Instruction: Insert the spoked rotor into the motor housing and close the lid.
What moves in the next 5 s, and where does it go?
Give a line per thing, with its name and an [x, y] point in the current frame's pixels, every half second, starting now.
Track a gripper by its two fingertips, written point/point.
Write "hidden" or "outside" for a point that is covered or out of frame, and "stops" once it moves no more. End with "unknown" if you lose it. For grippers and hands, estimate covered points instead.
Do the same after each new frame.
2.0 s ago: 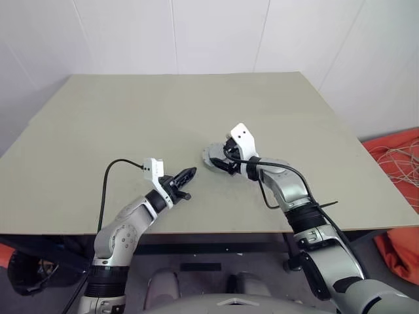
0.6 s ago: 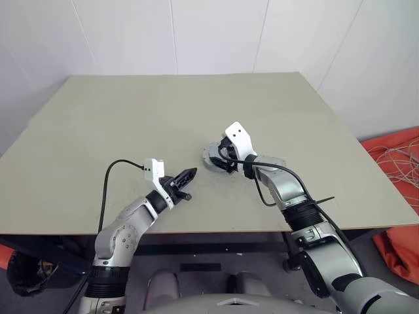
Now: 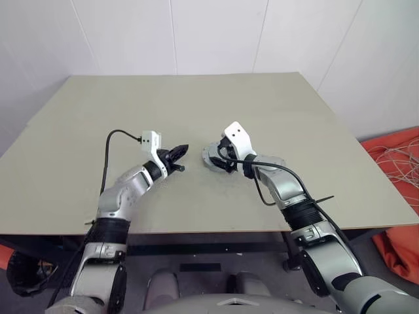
left gripper: [189, 145]/[187, 148] [197, 146]/[195, 150] [203, 149]/[201, 153] [207, 151]/[205, 154] stops
right gripper: [209, 158]/[223, 143] [209, 157]/[222, 143] [209, 157]/[222, 143] [208, 157]/[222, 142] [206, 158]/[224, 140] [211, 155]/[227, 141] [220, 155]/[229, 149] [229, 154]/[232, 156] [227, 153]/[233, 160] [227, 150]/[237, 164] [218, 152]/[228, 168]

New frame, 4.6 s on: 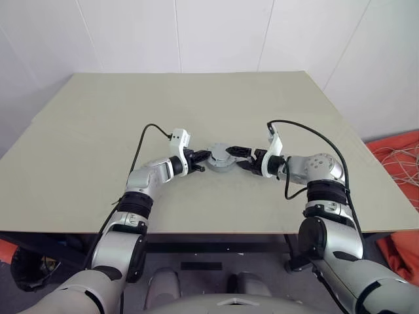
gray round lid: [221, 154] [220, 155] [219, 155] [223, 150] [224, 148] [209, 131] [198, 119] [198, 129] [195, 137] [195, 144] [195, 151]
gray motor housing: [221, 160] [219, 160] [219, 160] [222, 155] [223, 154] [209, 136] [198, 124] [199, 134] [196, 143] [195, 149] [195, 155]
left gripper: [211, 152]/[209, 156] [209, 151]/[207, 155] [208, 150]/[206, 154] [209, 151]/[207, 154] [211, 150]/[209, 154] [188, 154]/[187, 158] [169, 156]/[171, 162] [171, 149]/[176, 162] [179, 139]/[183, 155] [182, 141]/[183, 158] [185, 143]/[183, 161]
right gripper: [225, 150]/[236, 163] [216, 153]/[227, 169] [210, 156]/[220, 172] [215, 157]/[223, 167] [216, 156]/[224, 167] [204, 141]/[212, 152] [196, 131]/[202, 143] [197, 142]/[203, 153] [192, 154]/[198, 164] [192, 162]/[198, 170] [191, 169]/[198, 177]

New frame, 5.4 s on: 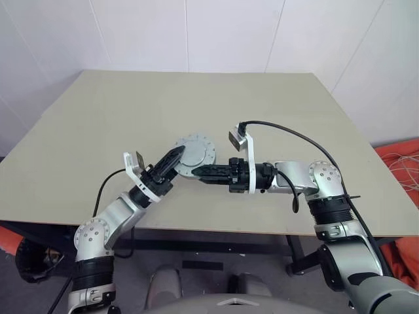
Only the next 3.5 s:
gray round lid: [194, 153] [194, 155] [191, 153] [165, 148] [127, 149] [115, 158] [113, 161] [112, 163]
gray motor housing: [194, 157] [194, 159] [192, 158] [166, 152] [128, 153] [117, 162] [114, 165] [113, 167]
left gripper: [185, 145]/[183, 162] [185, 147]/[182, 164] [182, 146]/[180, 164] [157, 143]/[158, 159] [118, 145]/[121, 159] [105, 157]/[109, 170] [101, 164]/[106, 180] [98, 173]/[103, 192]
right gripper: [191, 171]/[198, 179] [191, 168]/[201, 179] [196, 163]/[205, 174] [203, 156]/[212, 169] [205, 154]/[214, 167] [202, 155]/[211, 168] stops

